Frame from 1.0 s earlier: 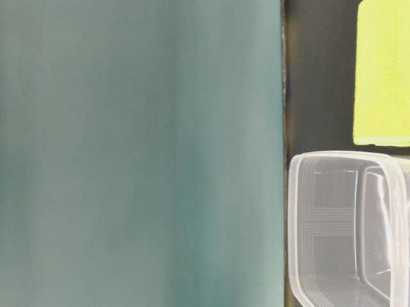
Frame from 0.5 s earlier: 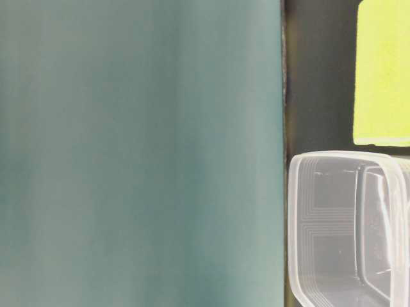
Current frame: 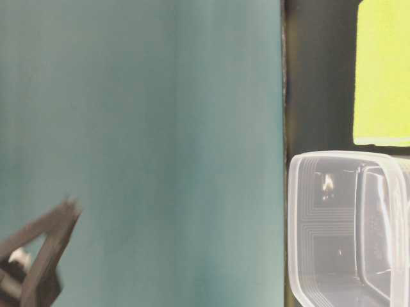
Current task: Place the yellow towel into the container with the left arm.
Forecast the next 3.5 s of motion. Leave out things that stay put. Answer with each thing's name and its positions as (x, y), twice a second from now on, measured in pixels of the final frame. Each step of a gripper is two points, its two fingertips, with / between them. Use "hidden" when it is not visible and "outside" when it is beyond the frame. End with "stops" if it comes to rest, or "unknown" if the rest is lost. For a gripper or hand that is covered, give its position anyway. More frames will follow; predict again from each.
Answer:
yellow towel: (386, 72) (386, 72) (387, 71) (361, 69) (221, 73) (247, 123) (307, 183) (364, 239)
black robot gripper: (69, 201)/(78, 206) (249, 89)/(252, 95) (401, 40)/(404, 47) (371, 38)/(371, 44) (194, 60)/(196, 65) (187, 114)/(194, 123) (215, 176)/(228, 188) (241, 235)/(260, 250)

